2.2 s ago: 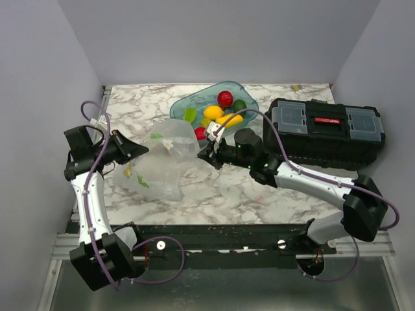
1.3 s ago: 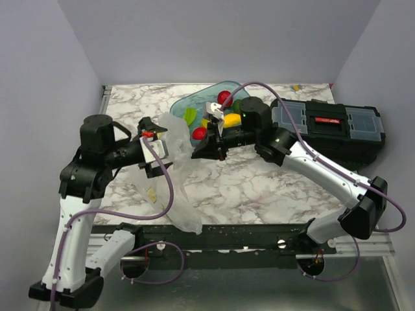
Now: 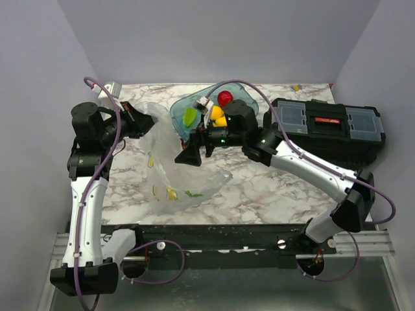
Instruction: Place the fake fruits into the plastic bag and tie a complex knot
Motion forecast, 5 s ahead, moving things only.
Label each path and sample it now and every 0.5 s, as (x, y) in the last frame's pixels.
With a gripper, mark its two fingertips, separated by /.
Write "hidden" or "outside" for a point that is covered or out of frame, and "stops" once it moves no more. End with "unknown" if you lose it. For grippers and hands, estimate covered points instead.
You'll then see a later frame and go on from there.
clear plastic bag with lemon print: (174, 166) (183, 163) (180, 169) (172, 174) (168, 177) (167, 178) (166, 178) (163, 174) (170, 173) (178, 174) (182, 177)
bright red fake fruit: hidden (201, 133) (201, 133) (201, 133) (201, 133) (202, 133) (204, 133) (204, 124) hidden hidden (193, 192)
robot's left gripper: (156, 117)/(157, 117) (141, 130)/(141, 130) (138, 143)/(139, 143) (137, 147)/(137, 147) (135, 146)/(135, 146) (135, 147)/(135, 147) (134, 146)/(134, 146) (133, 142)/(134, 142) (142, 141)/(142, 141) (145, 134)/(146, 134) (146, 141)/(147, 141)
robot's right gripper: (175, 160)/(184, 145) (200, 143)/(201, 143) (193, 158)/(204, 144) (200, 98)/(217, 84) (198, 117)/(210, 108) (194, 134)/(205, 124) (197, 141)/(208, 131) (197, 138)/(207, 129) (191, 105)/(198, 93) (177, 177)/(174, 160) (193, 204)/(188, 188)

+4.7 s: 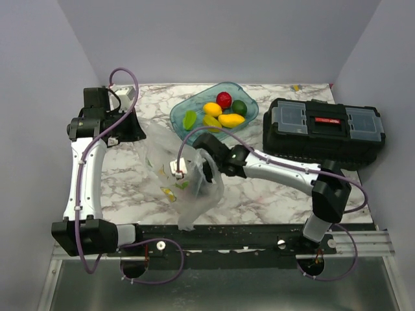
light green fake starfruit: (189, 120) (189, 120) (189, 120) (189, 120) (189, 121) (189, 121) (189, 120) (189, 103) (188, 87) (184, 121) (180, 154)
robot's left gripper: (145, 135)/(145, 135) (148, 145)/(148, 145) (147, 145)/(148, 145) (147, 146)/(147, 146) (144, 148)/(144, 148) (145, 148)/(145, 148) stops
robot's right gripper: (190, 197)/(186, 180) (190, 201)/(186, 180) (170, 175)/(171, 147) (183, 88)/(198, 72) (185, 117)/(201, 113) (182, 117)/(198, 115) (182, 124)/(198, 121) (186, 121)/(195, 120) (184, 96)/(193, 92) (179, 154)/(180, 143) (188, 184)/(191, 172)

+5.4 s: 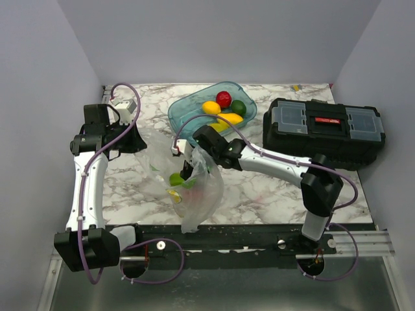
clear plastic bag with lemon print: (182, 178) (185, 179) (186, 179) (187, 178) (187, 178) (187, 178) (188, 179) (189, 179) (188, 179) (191, 182) (191, 182)
yellow fake starfruit: (217, 128) (217, 128) (217, 128) (218, 128) (218, 124) (215, 115) (199, 147) (188, 175) (186, 206) (184, 210) (184, 210)
yellow fake lemon: (211, 108) (211, 108) (211, 108) (211, 108) hidden (214, 116) stops
robot's right gripper: (187, 188)/(190, 168) (178, 135)/(187, 112) (206, 116)/(221, 104) (209, 131)/(222, 119) (211, 136)/(221, 126) (207, 115)/(214, 109) (184, 109)/(188, 101) (180, 190)/(180, 182) (187, 197)/(187, 179) (183, 148)/(189, 124) (222, 166)/(230, 153)

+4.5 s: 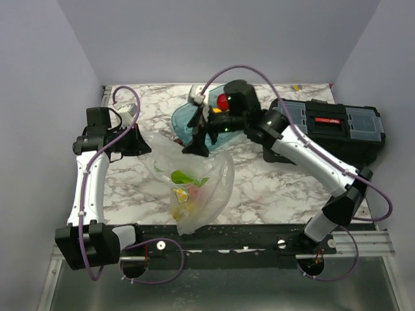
clear plastic bag with lemon print: (191, 182) (191, 182) (193, 172) (204, 166) (201, 167) (199, 168) (201, 168) (201, 167) (200, 163) (204, 165) (200, 169)
bright red fake fruit: (193, 192) (193, 192) (197, 191) (211, 177) (212, 175) (210, 177) (211, 177) (212, 176) (211, 180) (213, 179) (206, 179)
light green fake starfruit: (181, 178) (181, 178) (183, 183) (194, 175) (195, 173) (193, 174) (193, 174) (194, 173) (192, 177) (192, 179) (187, 185)
yellow fake starfruit: (184, 210) (184, 210) (194, 209) (214, 200) (217, 200) (217, 201) (217, 201) (217, 200) (217, 198) (220, 194) (217, 192)
robot's left gripper: (150, 149)/(151, 149) (150, 150)/(150, 150) (151, 152)/(151, 152) (144, 154)/(162, 163) (182, 122)/(190, 149) (216, 125)/(219, 147) (219, 134)/(219, 135) (216, 131)/(216, 131) (205, 116)/(205, 117) (163, 139)/(176, 148) (158, 171)/(166, 179)
robot's right gripper: (183, 149)/(188, 126) (222, 166)/(230, 152) (223, 144)/(223, 144) (222, 135)/(222, 135) (223, 135)/(223, 135) (222, 136)/(222, 135) (222, 145)/(222, 134) (226, 145)/(233, 124) (213, 152)/(214, 151) (223, 150)/(223, 149) (220, 146)/(220, 146)

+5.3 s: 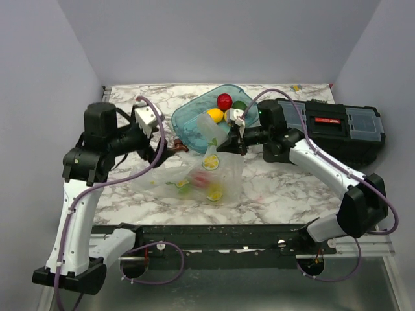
clear plastic bag with lemon print: (198, 172) (193, 176) (191, 172) (189, 171) (187, 169) (187, 168) (188, 168) (191, 170) (196, 172) (201, 172) (200, 175)
bright red fake fruit: (202, 179) (202, 181) (200, 180) (199, 180) (199, 180) (199, 179) (199, 180) (200, 181) (204, 180) (211, 178) (211, 181)
light green fake starfruit: (184, 188) (182, 189) (182, 188) (182, 187) (182, 186) (181, 185) (180, 183) (182, 183) (184, 185) hidden (193, 186)
yellow fake starfruit: (215, 191) (215, 192) (215, 192) (213, 192) (212, 191) (211, 192) (209, 193) (211, 193) (217, 190) (223, 190) (225, 192)
robot's left gripper: (160, 130)/(176, 151) (198, 118)/(207, 137) (199, 124)/(199, 124) (200, 123)/(200, 123) (200, 123)/(200, 123) (193, 124)/(193, 124) (182, 122)/(182, 122) (161, 105)/(175, 128) (183, 161)/(184, 166) (183, 166)/(186, 186) (155, 139)/(171, 148)
robot's right gripper: (216, 150)/(216, 150) (212, 155)/(212, 154) (202, 141)/(214, 123) (193, 140)/(210, 127) (195, 136)/(213, 124) (203, 151)/(205, 150) (203, 154)/(203, 154) (202, 158)/(202, 157) (203, 145)/(203, 145) (206, 166)/(207, 165) (207, 164)/(207, 163)

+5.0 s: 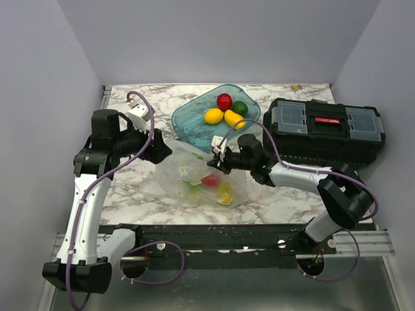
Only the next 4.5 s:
clear plastic bag with lemon print: (200, 175) (200, 174) (200, 170) (201, 167) (201, 167) (201, 167) (200, 166) (198, 165) (196, 166) (198, 170)
yellow fake starfruit: (225, 192) (226, 190) (226, 186) (226, 181) (226, 181) (226, 181) (226, 181) (225, 182) (225, 185) (227, 190)
robot's left gripper: (155, 141)/(172, 150) (167, 155)/(170, 156) (165, 161)/(166, 162) (168, 157)/(168, 157) (169, 156)/(169, 156) (164, 148)/(170, 156) (168, 148)/(172, 160) (175, 154)/(175, 154) (178, 143)/(178, 144) (157, 145)/(158, 145)
robot's right gripper: (207, 163)/(207, 163) (207, 160)/(207, 160) (205, 151)/(206, 150) (202, 144)/(210, 121) (179, 169)/(180, 144) (176, 160)/(176, 158) (177, 160)/(177, 159) (168, 164)/(174, 141) (165, 163)/(167, 157) (176, 170)/(176, 169)

